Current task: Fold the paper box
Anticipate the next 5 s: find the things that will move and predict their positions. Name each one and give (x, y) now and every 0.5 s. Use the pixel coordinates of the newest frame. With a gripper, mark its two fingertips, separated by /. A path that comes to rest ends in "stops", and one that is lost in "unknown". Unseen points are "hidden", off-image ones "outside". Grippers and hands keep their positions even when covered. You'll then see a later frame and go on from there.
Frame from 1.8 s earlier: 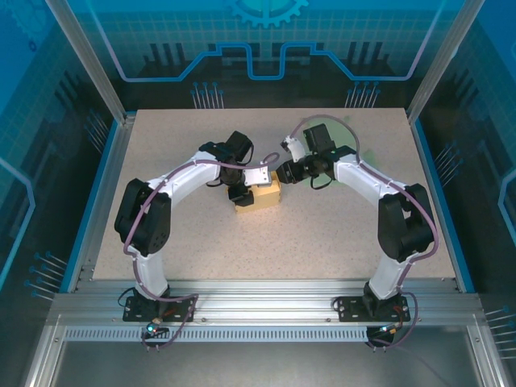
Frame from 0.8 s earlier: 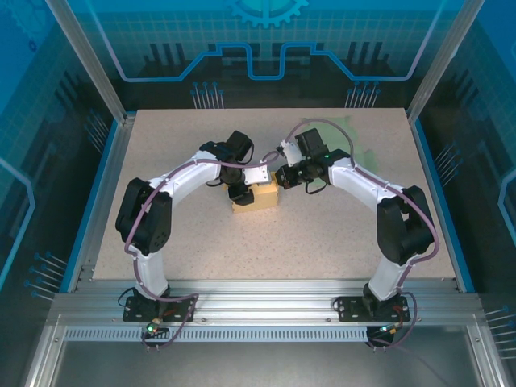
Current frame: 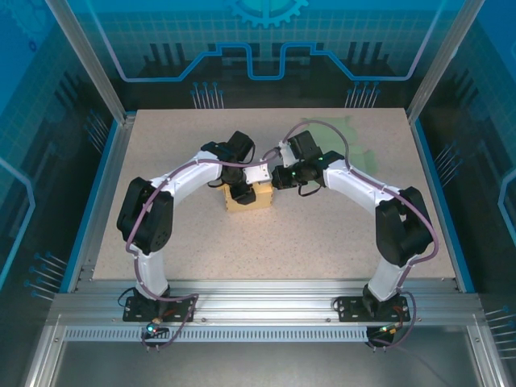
robot's left gripper: (247, 188)/(251, 199) (253, 183)/(258, 196) (243, 177)/(252, 194) (236, 177)/(245, 192) (238, 180)/(247, 194) (238, 182)/(248, 195) (238, 181)/(249, 194) (239, 181)/(249, 194) (238, 176)/(250, 193) (229, 162)/(247, 179) (211, 177)/(227, 187)

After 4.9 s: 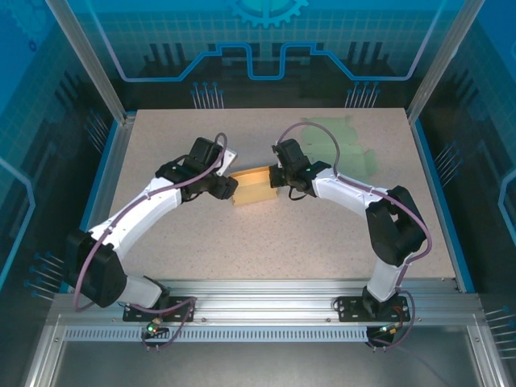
robot's left gripper: (213, 175)/(231, 185) (214, 180)/(227, 187) (224, 178)/(226, 179) (226, 179)/(226, 179) (228, 179)/(229, 179) (227, 178)/(228, 177) (227, 173)/(227, 173) (227, 173)/(227, 173) (227, 171)/(227, 171) (220, 186)/(220, 186) (211, 189)/(227, 183)

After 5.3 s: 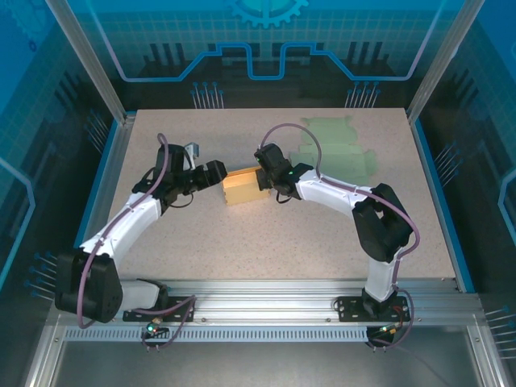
orange paper box: (246, 185) (246, 184) (246, 184) (249, 185) (261, 188) (262, 188) stops
robot's left gripper: (206, 179)/(224, 171) (218, 178)/(229, 171) (222, 175)/(229, 171) (224, 172)/(230, 169) (226, 194)/(232, 190) (228, 185)/(246, 176) (233, 182)/(252, 176) (239, 189)/(254, 184) (226, 192)/(244, 184) (228, 197)/(237, 190) (233, 195)/(239, 190)
robot's right gripper: (267, 174)/(268, 174) (267, 174)/(268, 174) (267, 175)/(272, 174) (265, 179)/(278, 175) (259, 181)/(274, 176) (278, 192)/(297, 192) (273, 193)/(291, 194) (272, 192)/(289, 193) stops

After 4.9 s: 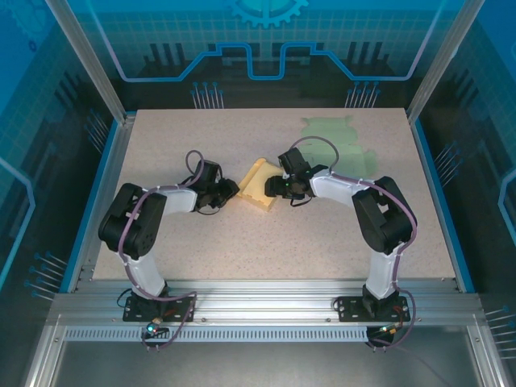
orange paper box: (260, 185) (260, 183) (259, 177) (262, 169) (262, 167) (256, 168) (250, 168) (246, 168) (248, 168) (248, 158) (255, 150)
robot's left gripper: (231, 196)/(237, 191) (237, 194)/(239, 192) (234, 179)/(235, 179) (248, 178)/(253, 179) (242, 179)/(254, 182) (224, 168)/(247, 171) (198, 147)/(222, 139) (202, 171)/(215, 163) (213, 183)/(220, 178) (215, 148)/(216, 148) (234, 144)/(235, 146)
robot's right gripper: (270, 191)/(286, 193) (269, 191)/(285, 192) (265, 189)/(281, 191) (263, 193)/(279, 196) (264, 195)/(280, 197) (264, 192)/(280, 194) (264, 191)/(280, 193) (274, 186)/(291, 186) (278, 174)/(296, 174) (291, 167)/(311, 167) (300, 166)/(320, 166)

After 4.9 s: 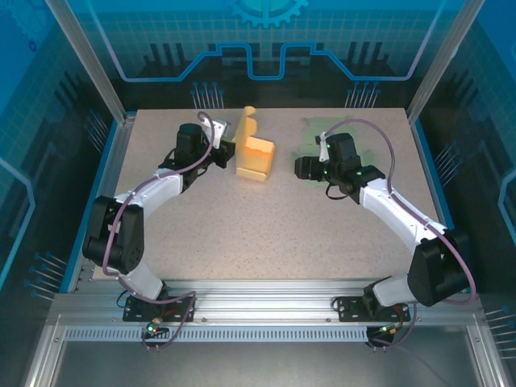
orange paper box: (252, 148) (264, 159) (265, 159) (265, 159) (255, 161) (257, 167) (260, 172) (261, 174) (262, 176) (268, 185) (269, 187)
robot's left gripper: (232, 143)/(234, 144) (238, 159)/(240, 162) (230, 143)/(244, 153) (236, 153)/(252, 158) (233, 149)/(242, 153) (241, 149)/(245, 152) (248, 160)/(250, 164) (249, 158)/(255, 175) (257, 156)/(263, 169) (264, 166)/(265, 168) (265, 168)/(265, 170)
robot's right gripper: (299, 165)/(319, 165) (300, 156)/(319, 154) (281, 129)/(297, 121) (271, 139)/(281, 131) (274, 156)/(275, 156) (279, 166)/(282, 165) (299, 184)/(309, 184) (290, 185)/(303, 184) (287, 179)/(301, 178) (291, 190)/(305, 189) (285, 194)/(297, 193)

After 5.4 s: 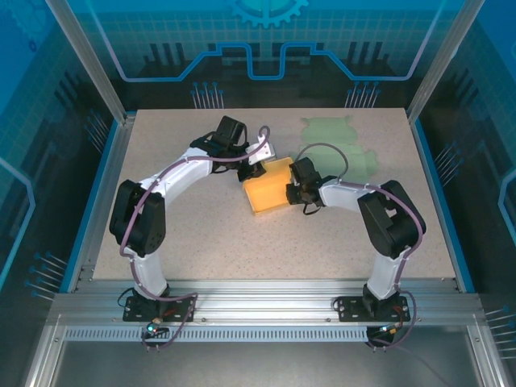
robot's left gripper: (265, 169)/(266, 171) (263, 169)/(263, 171) (264, 173)/(264, 175) (262, 171)/(263, 173) (258, 153)/(267, 170) (236, 129)/(259, 147) (216, 165)/(237, 175) (230, 181)/(245, 185) (238, 173)/(246, 175) (242, 175)/(246, 176) (243, 174)/(243, 174)
robot's right gripper: (292, 194)/(297, 194) (290, 190)/(300, 190) (289, 192)/(301, 190) (291, 187)/(292, 187) (287, 191)/(300, 189) (284, 189)/(304, 186) (287, 192)/(307, 189) (286, 186)/(301, 184) (283, 182)/(295, 180) (287, 182)/(288, 181) (286, 178)/(286, 178)

